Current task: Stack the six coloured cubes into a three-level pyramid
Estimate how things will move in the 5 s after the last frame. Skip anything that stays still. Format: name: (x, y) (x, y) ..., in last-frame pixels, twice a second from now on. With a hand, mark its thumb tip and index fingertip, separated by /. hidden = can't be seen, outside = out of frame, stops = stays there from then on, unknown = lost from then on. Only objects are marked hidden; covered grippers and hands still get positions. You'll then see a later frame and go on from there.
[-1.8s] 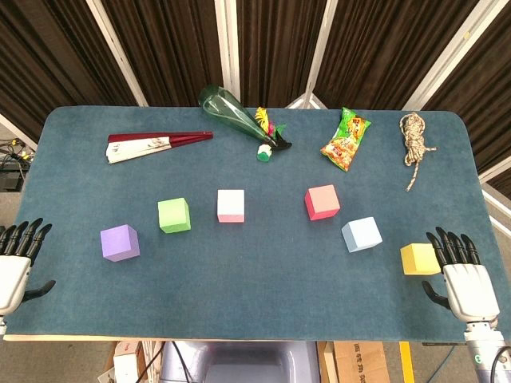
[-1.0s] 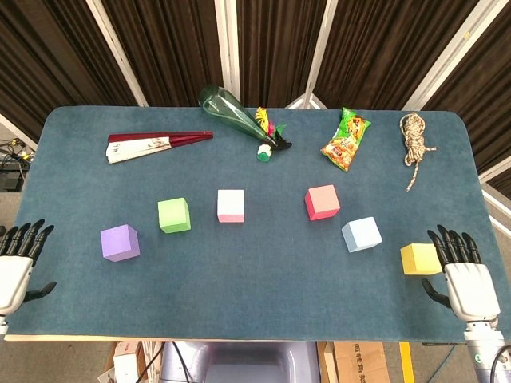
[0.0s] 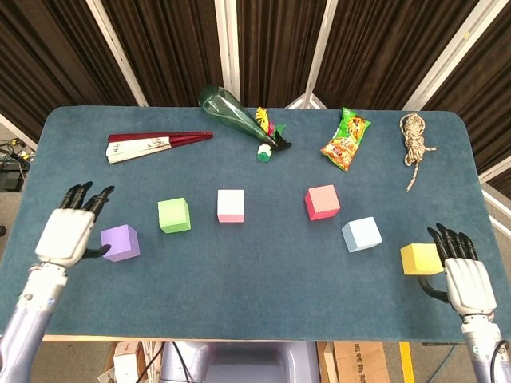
green cube: (174, 215) (174, 215) (174, 215) (174, 215) (183, 210) (197, 205) (203, 205) stops
left robot hand: (109, 246)/(113, 187) (152, 235)/(159, 180) (163, 233)/(168, 180) (171, 230)/(175, 180) (180, 225)/(184, 174) (195, 219)/(201, 169) (201, 218)/(210, 170) stops

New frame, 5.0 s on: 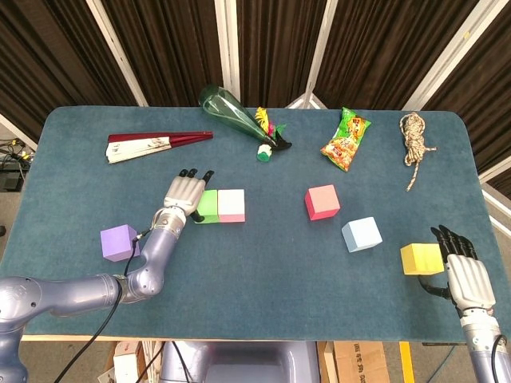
left robot hand: (204, 219)/(213, 172) (204, 221)/(215, 174) (199, 221)/(210, 173) (185, 218)/(195, 170) (182, 214)/(191, 166) (194, 213)/(204, 166) (202, 211)/(212, 165) (195, 208)/(204, 162) (180, 207)/(187, 157) (152, 215)/(152, 158) (119, 229)/(112, 169)

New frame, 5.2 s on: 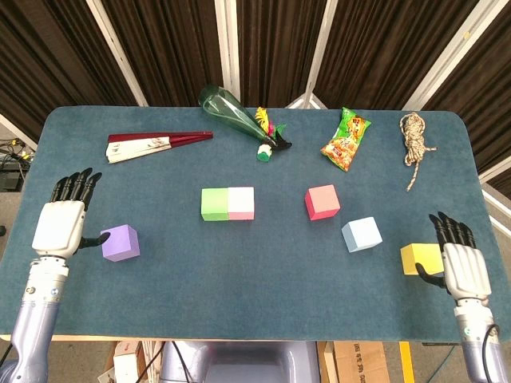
red cube: (322, 203) (322, 203) (322, 203) (322, 203) (321, 202) (320, 200) (319, 202) (311, 202) (294, 203) (279, 203) (272, 203)
left robot hand: (109, 234)/(101, 173) (109, 232)/(99, 172) (105, 229)/(93, 168) (104, 229)/(91, 168) (104, 229)/(91, 168) (104, 230)/(91, 169) (104, 230)/(92, 170) (105, 231)/(93, 170) (102, 228)/(89, 167) (99, 225)/(84, 165) (97, 224)/(80, 164)
right robot hand: (417, 264)/(430, 215) (354, 237)/(352, 188) (320, 223)/(310, 178) (326, 219)/(315, 176) (317, 215)/(307, 173) (313, 212)/(305, 170) (317, 215)/(312, 173) (312, 216)/(306, 173) (296, 217)/(285, 174) (283, 216)/(267, 176) (275, 215)/(259, 176)

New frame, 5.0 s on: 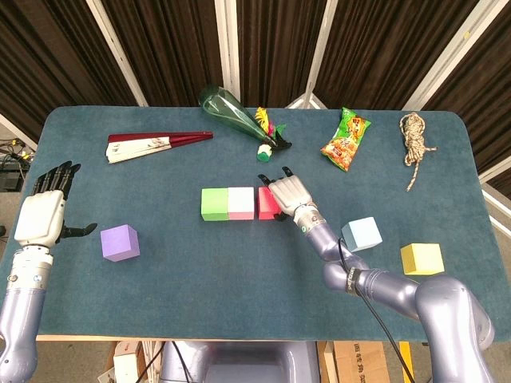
left robot hand: (97, 224)/(80, 164) (95, 223)/(78, 164) (95, 223)/(78, 164) (95, 223)/(78, 164) (96, 223)/(78, 164) (96, 224)/(78, 164) (96, 226)/(80, 165) (107, 227)/(96, 168) (139, 210)/(136, 154) (170, 202)/(173, 153) (189, 203)/(194, 159)
right robot hand: (275, 215)/(259, 176) (272, 215)/(257, 176) (272, 215)/(257, 175) (271, 216)/(258, 175) (274, 220)/(259, 178) (277, 224)/(262, 179) (329, 216)/(321, 167) (400, 234)/(406, 182) (400, 234)/(408, 181) (399, 231)/(411, 179) (400, 229)/(414, 177)

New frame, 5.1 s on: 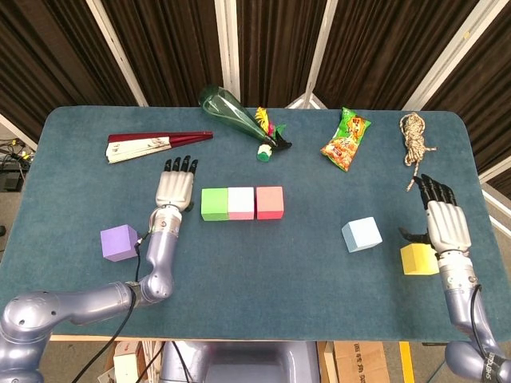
green cube: (215, 204) (222, 203) (228, 203) stops
pale pink cube: (241, 203) (248, 202) (254, 202) stops
red cube: (270, 203) (274, 202) (280, 202) stops
left robot hand: (192, 204)/(197, 160) (209, 207)/(215, 161) (215, 207)/(221, 162) (196, 204)/(200, 159) (175, 203)/(172, 147) (120, 225)/(108, 165) (107, 230)/(92, 168) stops
right robot hand: (400, 228)/(414, 177) (400, 228)/(415, 178) (399, 229)/(414, 179) (400, 231)/(414, 180) (397, 235)/(410, 183) (386, 248)/(388, 195) (380, 257)/(373, 206) (373, 255)/(366, 207) (363, 248)/(355, 200) (357, 248)/(351, 201) (359, 247)/(353, 200)

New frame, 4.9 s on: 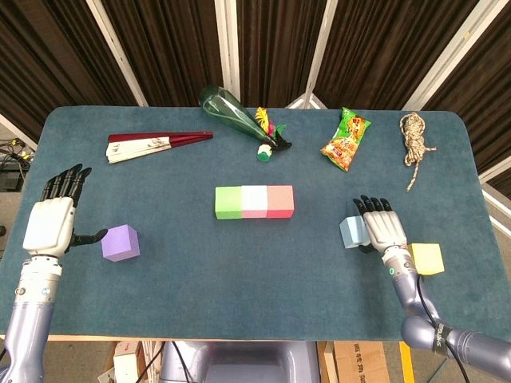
light blue cube: (359, 231) (359, 231) (359, 231) (358, 231) (358, 230) (359, 231) (355, 228) (335, 214) (297, 197) (267, 190) (265, 191)
left robot hand: (107, 230)/(90, 168) (107, 230)/(90, 168) (107, 231)/(90, 168) (106, 230)/(89, 168) (107, 229)/(89, 167) (107, 230)/(90, 168) (107, 230)/(90, 168) (106, 230)/(89, 167) (104, 228)/(85, 166) (101, 227)/(82, 164) (100, 225)/(80, 164)
right robot hand: (359, 247)/(354, 199) (357, 247)/(352, 200) (359, 247)/(353, 199) (351, 244)/(347, 197) (352, 243)/(349, 196) (358, 245)/(354, 199) (356, 242)/(352, 195) (338, 229)/(332, 181) (301, 212)/(292, 161) (269, 205)/(266, 155) (263, 205)/(263, 156)

